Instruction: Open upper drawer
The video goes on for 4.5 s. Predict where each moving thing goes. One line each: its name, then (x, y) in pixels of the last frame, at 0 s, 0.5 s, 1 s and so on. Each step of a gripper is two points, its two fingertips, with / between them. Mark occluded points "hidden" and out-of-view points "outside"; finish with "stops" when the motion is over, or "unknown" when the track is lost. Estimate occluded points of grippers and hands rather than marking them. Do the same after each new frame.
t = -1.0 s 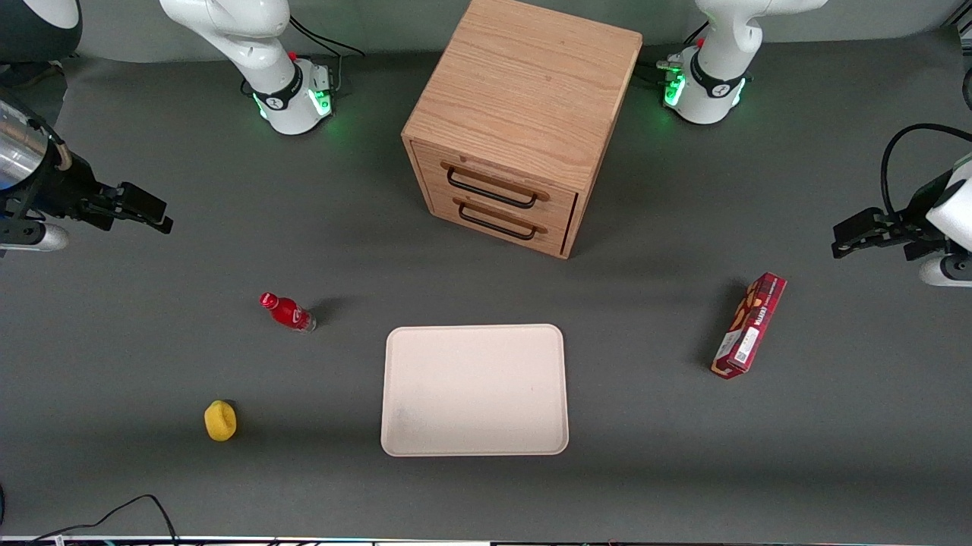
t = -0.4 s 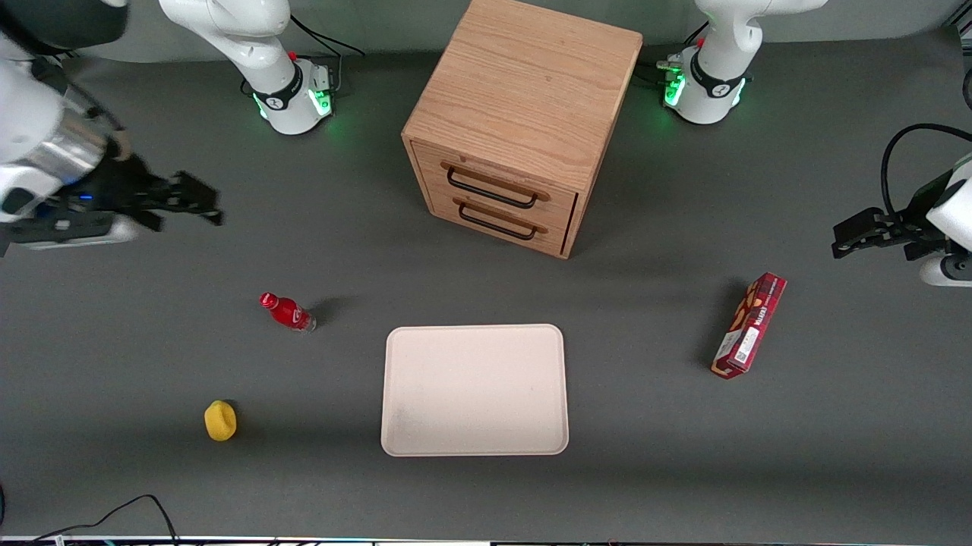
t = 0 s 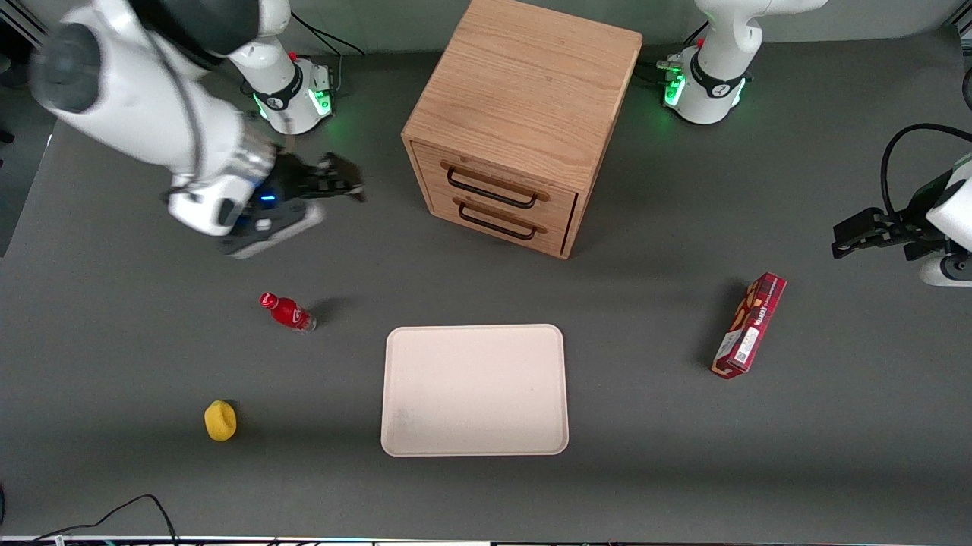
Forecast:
wooden upper drawer with black handle: (516, 120) (516, 120) (516, 120) (516, 120) (516, 120) (501, 159) (485, 199) (472, 230) (467, 241) (465, 246)
gripper: (313, 222)/(362, 197) (418, 229)/(453, 187) (452, 235)/(471, 189) (473, 231)/(488, 185) (477, 243)/(491, 198) (447, 286)/(466, 243) (420, 323)/(445, 281) (395, 352)/(423, 309) (388, 362)/(417, 319) (394, 366)/(426, 324)

